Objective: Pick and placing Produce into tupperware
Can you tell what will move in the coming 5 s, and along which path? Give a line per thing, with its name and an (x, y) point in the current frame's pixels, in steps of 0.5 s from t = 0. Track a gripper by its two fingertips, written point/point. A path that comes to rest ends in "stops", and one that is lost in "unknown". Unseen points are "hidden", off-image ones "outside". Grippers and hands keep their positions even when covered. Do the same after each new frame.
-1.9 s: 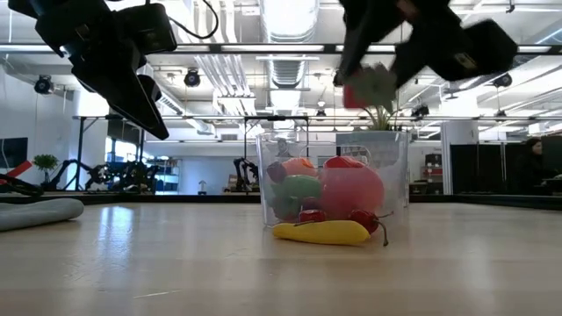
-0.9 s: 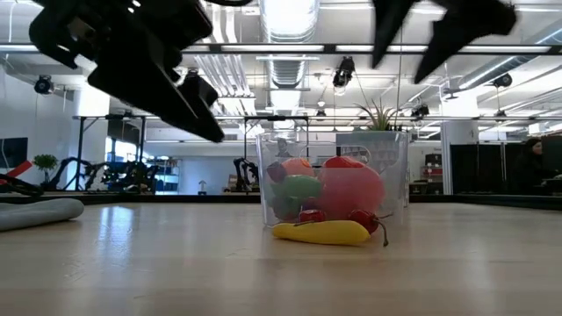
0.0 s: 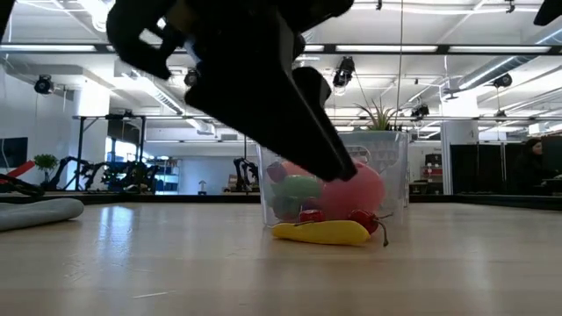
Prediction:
clear plastic container: (333, 180) (328, 180) (328, 180) (323, 179) stops
robot's left gripper: (351, 175)/(340, 175) (346, 190)/(337, 194) (358, 173)/(351, 171) (342, 195)/(331, 200) (356, 163)/(344, 154) (344, 184)/(330, 182) (387, 77)/(379, 42) (316, 119)/(295, 112) (363, 190)/(353, 203) (364, 198)/(361, 210) (355, 205)/(348, 213)
robot's right gripper: outside/(538, 21) outside/(553, 18) (535, 3)/(560, 24) (543, 16)/outside (546, 19)/outside (549, 22)/outside (551, 23)/outside (558, 31)/outside outside outside outside

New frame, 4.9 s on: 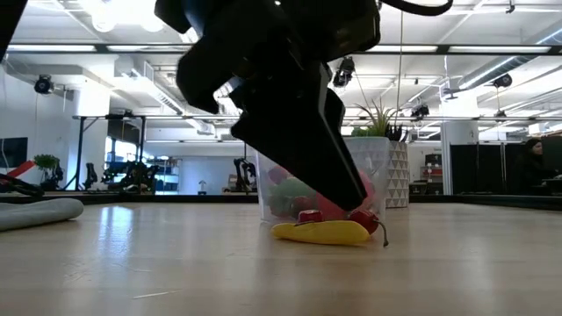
yellow toy banana: (321, 233) (321, 233) (321, 233) (322, 234) (323, 236) (321, 236) (328, 226) (351, 144) (356, 91) hidden hidden
red toy cherry: (311, 221) hidden hidden (274, 220) hidden (274, 220) stops
robot's left gripper: (359, 204)/(355, 213) (318, 214)/(304, 230) (344, 168)/(342, 182) (325, 210)/(300, 232) (326, 222)/(305, 241) (317, 234)/(306, 244) (312, 239)/(308, 242) (350, 157)/(350, 157) (330, 123)/(331, 122) (322, 126)/(332, 122) (266, 91)/(260, 71)

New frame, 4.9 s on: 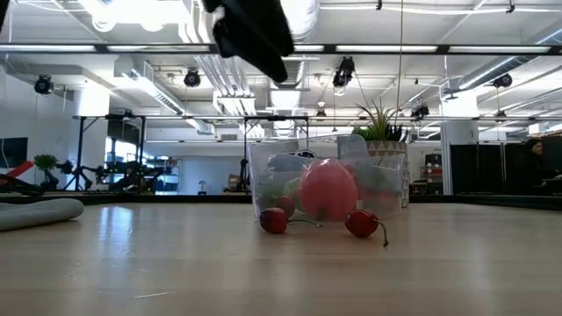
red toy cherry: (363, 224) (363, 224) (363, 224) (363, 224) (363, 224) (363, 224) (367, 224) (377, 224) (383, 223) (360, 168) hidden
robot's left gripper: (285, 82)/(292, 60) (241, 159)/(232, 152) (169, 99)/(143, 84) (87, 103)/(63, 85) (83, 121)/(55, 112) (79, 124)/(49, 116) (79, 124)/(50, 115) (83, 122)/(56, 115) (82, 128)/(54, 122) (81, 129)/(53, 124) (83, 133)/(55, 128)
robot's right gripper: outside outside (441, 52)/(471, 99) (367, 114)/(407, 157) (342, 211)/(387, 221) (347, 218)/(389, 219) (353, 225)/(383, 224) (365, 226)/(381, 226) (372, 228)/(388, 228) (364, 197)/(373, 198) (322, 101)/(331, 105)

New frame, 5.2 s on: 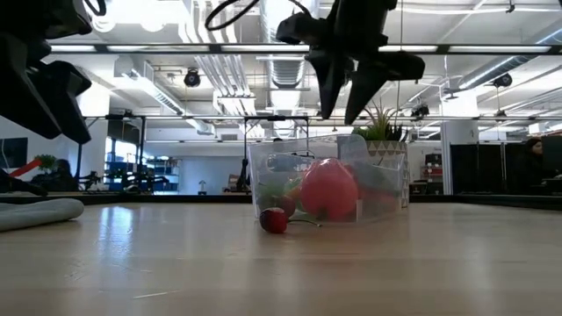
clear plastic container: (326, 181) (326, 181) (326, 181) (329, 181) (340, 180) (342, 180) stops
red toy cherry: (274, 220) (274, 220) (274, 220) (274, 220) (274, 220) (274, 220) (272, 221) (273, 221) (274, 221) (276, 221) (293, 185)
robot's left gripper: (84, 136)/(56, 130) (155, 106)/(123, 106) (248, 139)/(222, 133) (278, 186)/(261, 188) (294, 196)/(280, 199) (288, 202)/(273, 204) (287, 203)/(274, 209) (281, 208)/(266, 209) (286, 226)/(273, 231) (282, 227)/(274, 229) (287, 215)/(284, 215)
robot's right gripper: (330, 119)/(347, 123) (331, 67)/(365, 82) (417, 28)/(455, 42) (427, 29)/(463, 40) (434, 33)/(467, 42) (435, 36)/(468, 44) (435, 36)/(468, 45) (435, 37)/(468, 45) (437, 40)/(469, 48) (439, 46)/(472, 52) (441, 49)/(474, 55)

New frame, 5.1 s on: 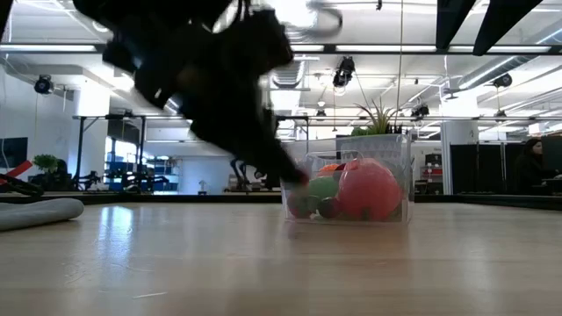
red toy cherry: (297, 178) (343, 104) hidden hidden hidden hidden hidden hidden hidden hidden hidden
robot's left gripper: (302, 183)/(300, 182) (345, 110)/(346, 110) (326, 143)/(335, 138) (327, 47)/(339, 16) outside outside outside (158, 34)/(147, 7) (152, 87)/(146, 63) (152, 133)/(149, 115) (149, 148)/(148, 132)
robot's right gripper: (441, 49)/(473, 55) (444, 39)/(473, 46) (448, 36)/(476, 44) (445, 26)/(457, 33) outside outside outside/(465, 4) outside/(464, 29) (475, 8)/(458, 45) (471, 57)/(458, 84) (471, 57)/(458, 84)

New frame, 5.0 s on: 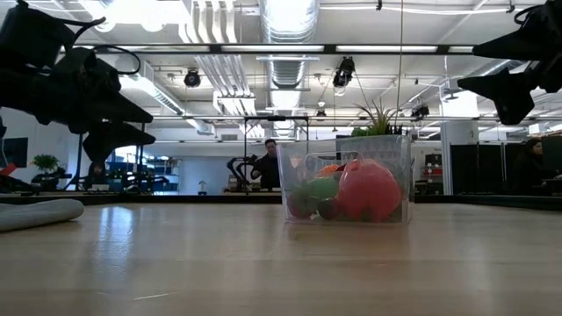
robot's right gripper: (471, 57)/(458, 84) (471, 57)/(458, 84) (471, 57)/(458, 84) outside outside outside outside outside outside outside outside

